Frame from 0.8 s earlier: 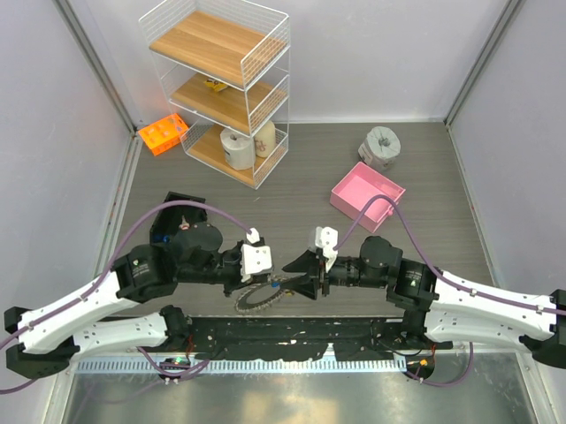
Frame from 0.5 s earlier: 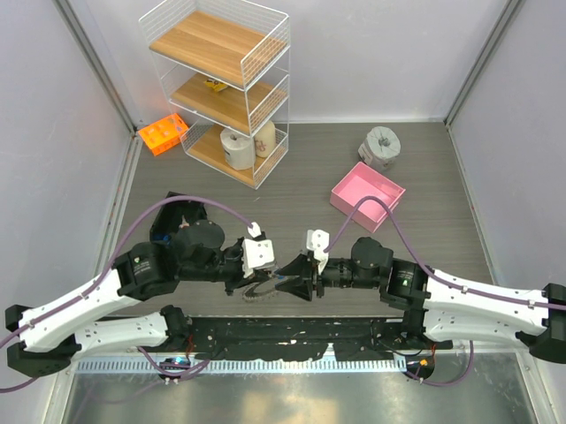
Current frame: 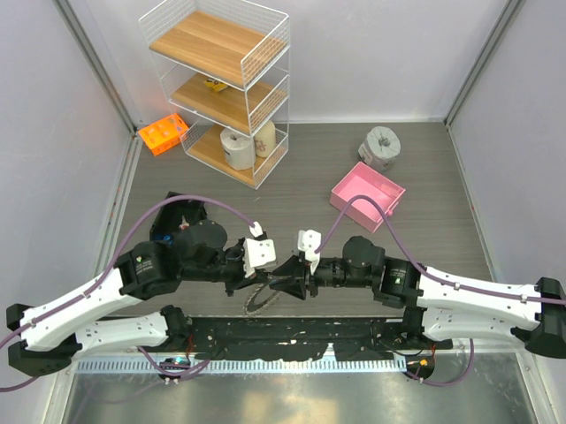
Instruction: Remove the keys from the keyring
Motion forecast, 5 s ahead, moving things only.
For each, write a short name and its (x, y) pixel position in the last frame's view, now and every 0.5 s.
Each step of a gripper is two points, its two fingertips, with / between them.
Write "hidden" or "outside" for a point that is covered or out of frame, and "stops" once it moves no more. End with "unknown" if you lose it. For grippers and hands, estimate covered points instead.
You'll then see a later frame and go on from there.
large metal keyring with keys: (266, 293) (276, 292) (281, 292) (285, 279) (294, 268) (301, 267) (301, 268) (296, 239) (293, 214) (292, 206) (289, 208)
robot's left gripper: (267, 278)/(268, 278) (266, 278)/(266, 278) (271, 279)/(271, 280) (280, 275)/(280, 276) (279, 278)/(280, 279) (224, 234)/(225, 234) (183, 216)/(185, 215) (161, 206)/(194, 200) (168, 216)/(200, 211) (174, 220)/(205, 216) (163, 221)/(193, 216)
robot's right gripper: (271, 285)/(272, 273) (270, 280)/(270, 280) (282, 284)/(282, 284) (286, 277)/(286, 277) (294, 262)/(294, 262) (306, 254)/(306, 254) (307, 253)/(307, 253) (311, 222)/(311, 222) (299, 203)/(299, 203) (289, 185)/(314, 176) (378, 172)/(411, 170)

